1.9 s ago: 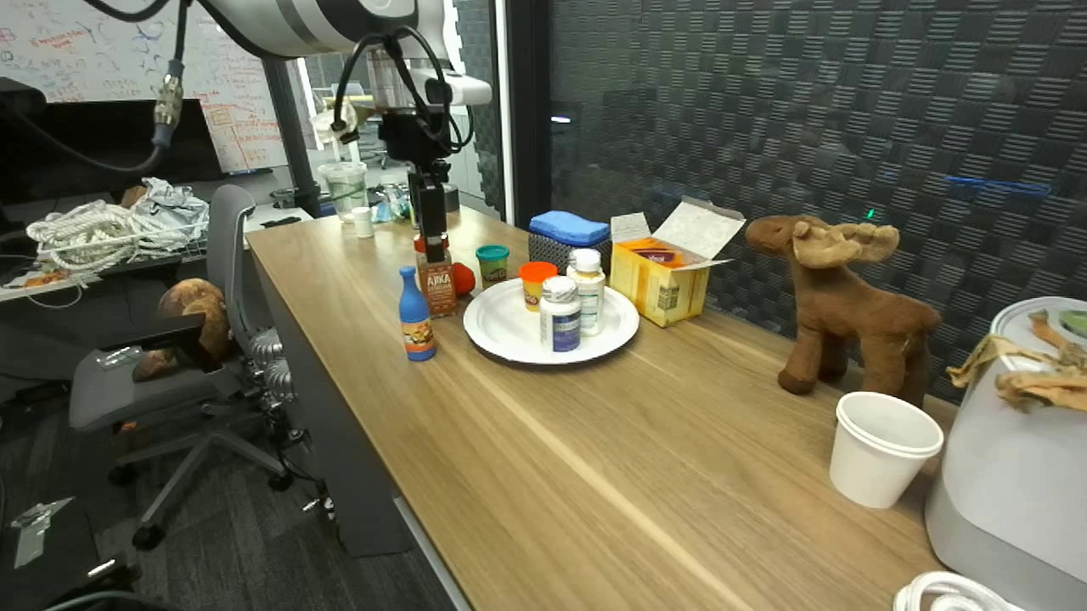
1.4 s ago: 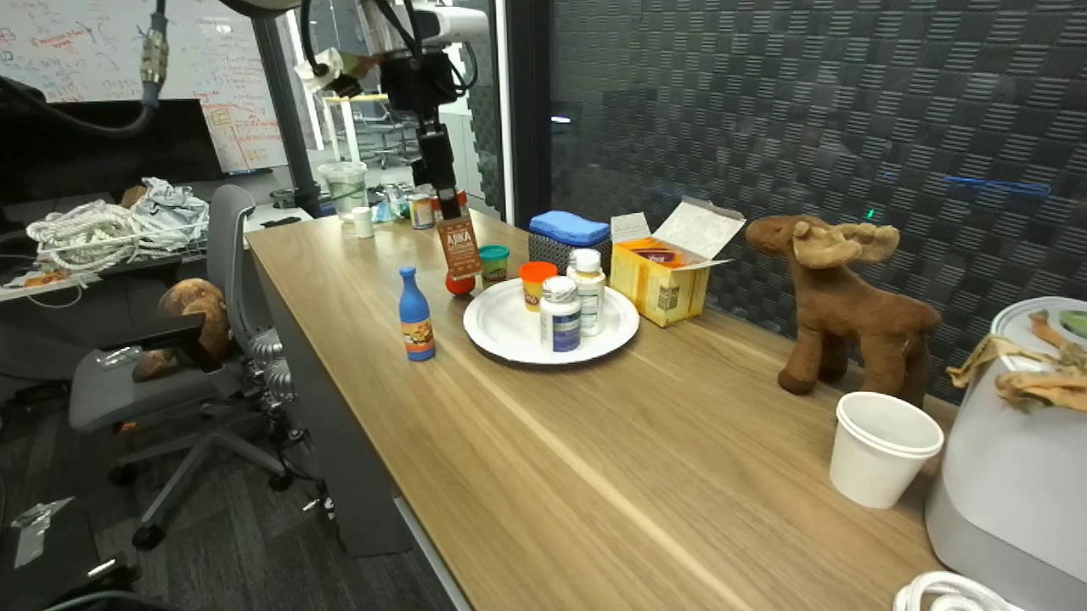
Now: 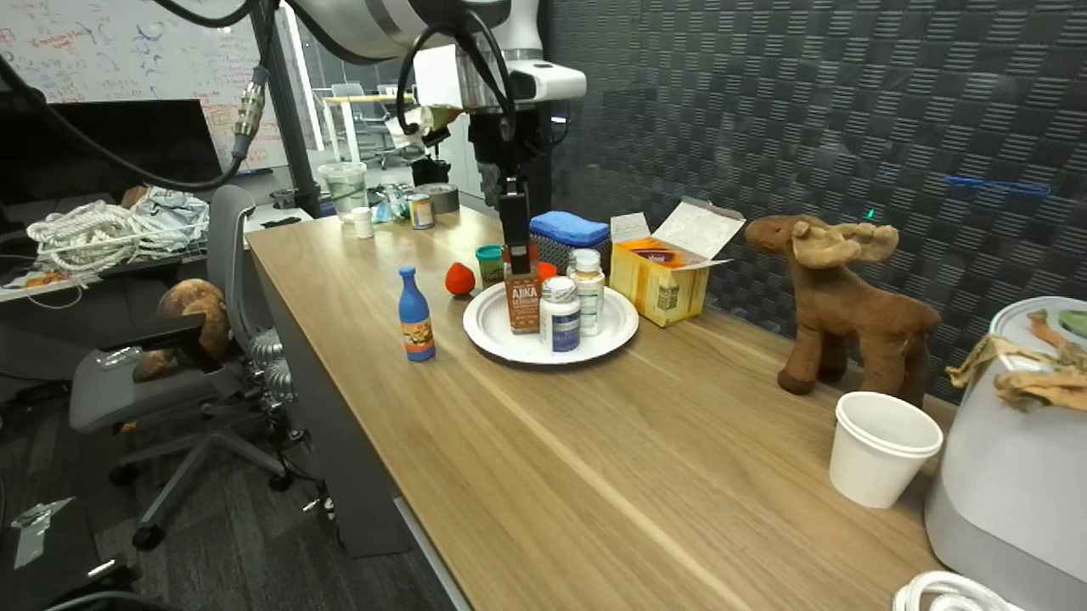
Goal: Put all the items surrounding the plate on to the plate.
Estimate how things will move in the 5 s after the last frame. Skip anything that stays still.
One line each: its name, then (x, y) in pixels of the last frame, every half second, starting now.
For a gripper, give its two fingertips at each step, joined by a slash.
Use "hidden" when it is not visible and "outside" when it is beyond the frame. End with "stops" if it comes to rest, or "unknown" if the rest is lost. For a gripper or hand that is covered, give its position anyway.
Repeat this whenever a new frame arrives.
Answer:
red-lidded spice jar: (523, 289) (542, 287) (550, 287) stops
gripper: (522, 273)/(521, 260) (543, 271)/(541, 258) (546, 270)/(544, 253) (505, 212)/(502, 203) (515, 244)/(500, 232) (525, 246)/(504, 232) (506, 253)/(485, 237) (502, 250)/(481, 235) (507, 234)/(484, 221) (506, 237)/(483, 224) (506, 246)/(484, 233)

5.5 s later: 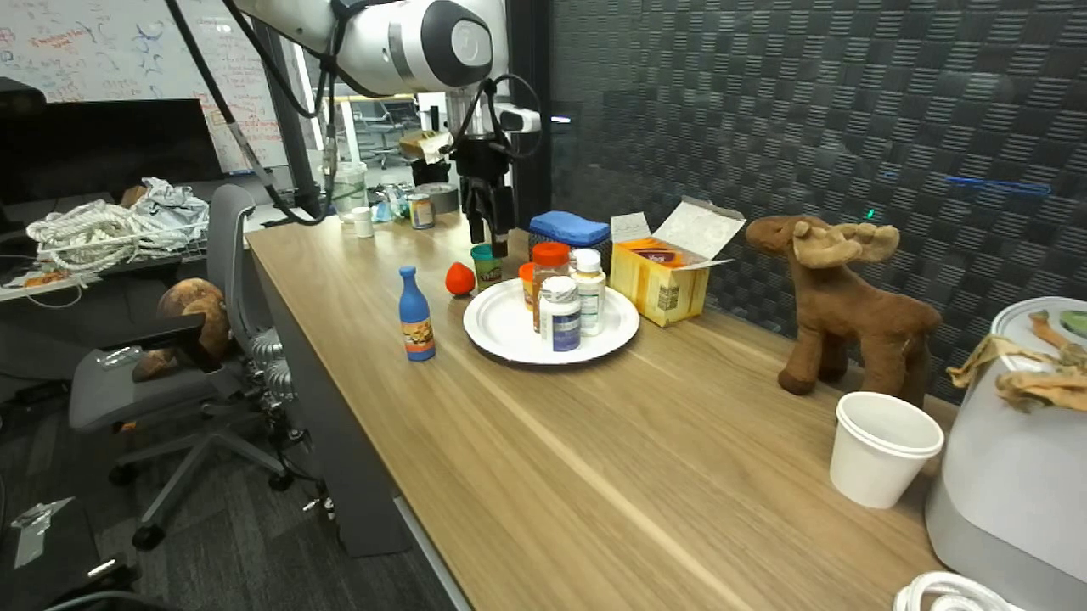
green Play-Doh tub: (486, 263) (486, 263) (486, 256) (488, 236) (494, 256) (508, 289) (509, 308) stops
gripper: (500, 257)/(479, 244) (494, 264)/(481, 255) (494, 256)/(483, 249) (494, 234)/(487, 226) (500, 260)/(494, 250) (515, 289)/(511, 275) (511, 310)/(508, 294) (502, 321)/(500, 299) (480, 277)/(484, 254) (449, 254)/(450, 237) (475, 282)/(464, 266)

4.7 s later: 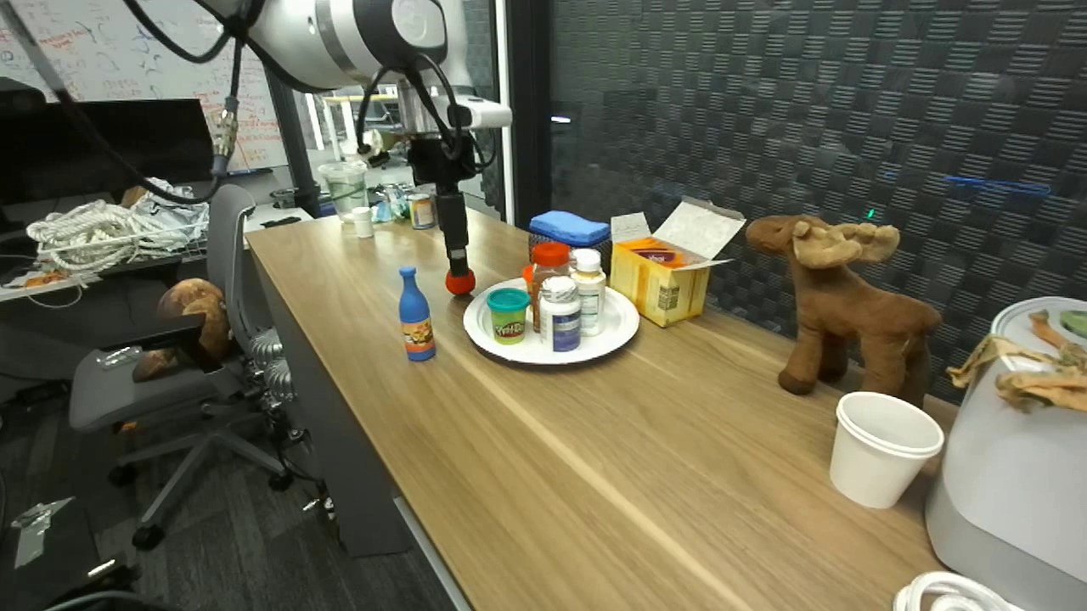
red toy strawberry: (460, 280) (437, 294) (393, 302) (378, 302) (391, 299) (403, 296) (408, 295) (409, 295) (409, 295) (416, 295) (433, 293)
gripper: (461, 275)/(455, 258) (479, 279)/(464, 263) (472, 273)/(456, 258) (467, 268)/(461, 255) (429, 256)/(426, 241) (403, 273)/(404, 257) (393, 287)/(397, 270) (390, 299)/(396, 280) (398, 307)/(405, 287) (394, 310)/(396, 301) (399, 302)/(399, 301)

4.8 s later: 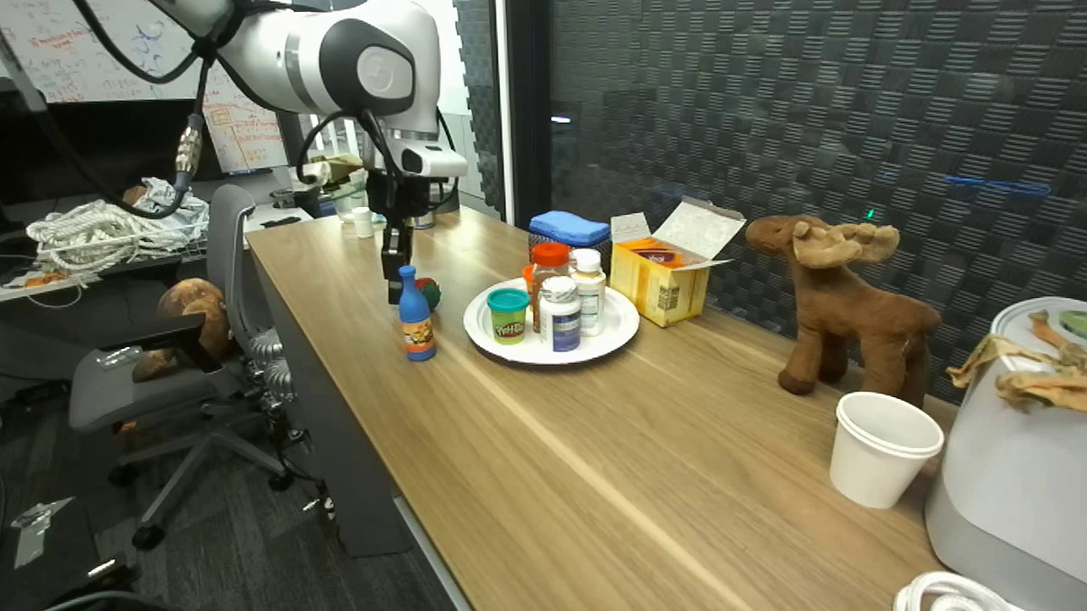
red toy strawberry: (425, 295) (445, 289) (454, 289) (461, 289) (467, 288) (465, 286) (469, 281) (490, 267) (504, 285) stops
gripper: (397, 303)/(397, 303) (400, 302)/(401, 294) (416, 298)/(416, 281) (446, 302)/(443, 284) (470, 300)/(464, 282) (463, 297)/(459, 286) (463, 291)/(459, 281) (484, 277)/(482, 267) (498, 294)/(498, 283) (491, 269)/(491, 253) (457, 250)/(465, 234)

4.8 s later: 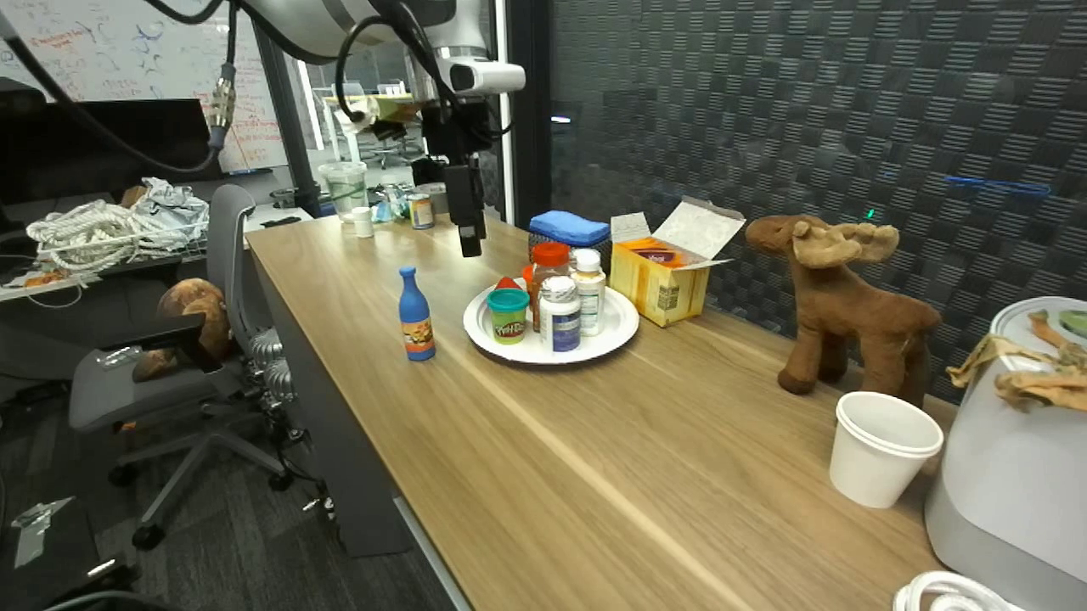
blue toy bottle: (416, 319) (416, 319) (416, 319) (418, 319) (413, 317) (414, 317) (415, 317) (415, 313) (430, 297) (465, 290) (507, 295)
gripper: (474, 256)/(479, 240) (429, 250)/(441, 233) (417, 271)/(436, 248) (427, 265)/(446, 238) (422, 273)/(444, 245) (410, 286)/(435, 257) (408, 293)/(426, 273) (406, 292)/(413, 285) (413, 270)/(421, 264) (451, 263)/(460, 257) (498, 272)/(505, 264)

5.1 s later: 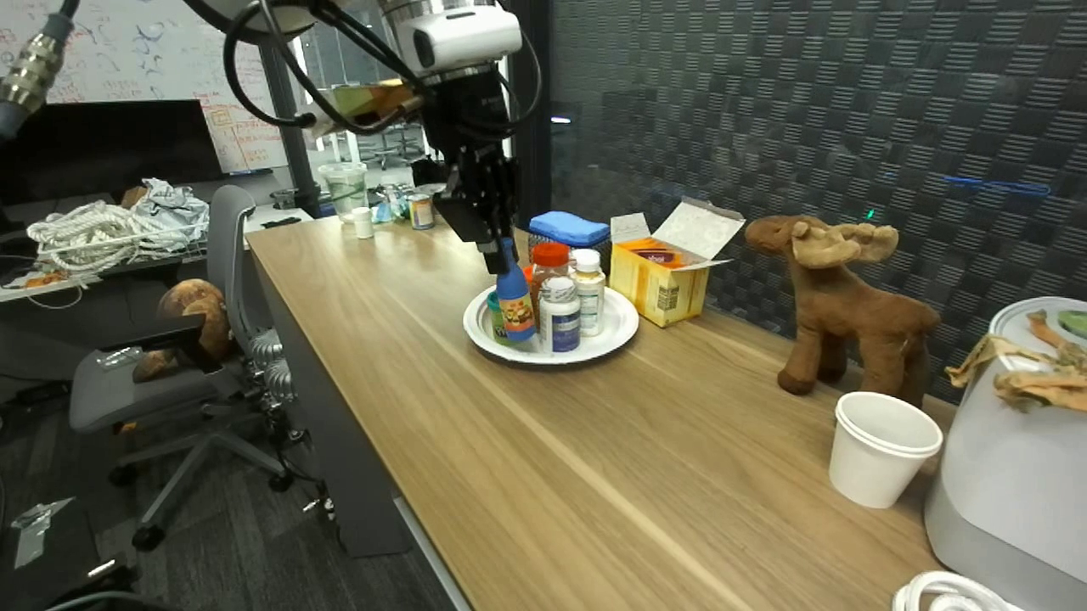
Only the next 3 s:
blue toy bottle: (513, 295) (526, 305) (532, 311) stops
gripper: (502, 271)/(509, 263) (515, 282)/(521, 274) (522, 291)/(528, 283) (520, 294)/(535, 273) (509, 254)/(532, 222) (438, 148)/(454, 139) (370, 85)/(363, 91)

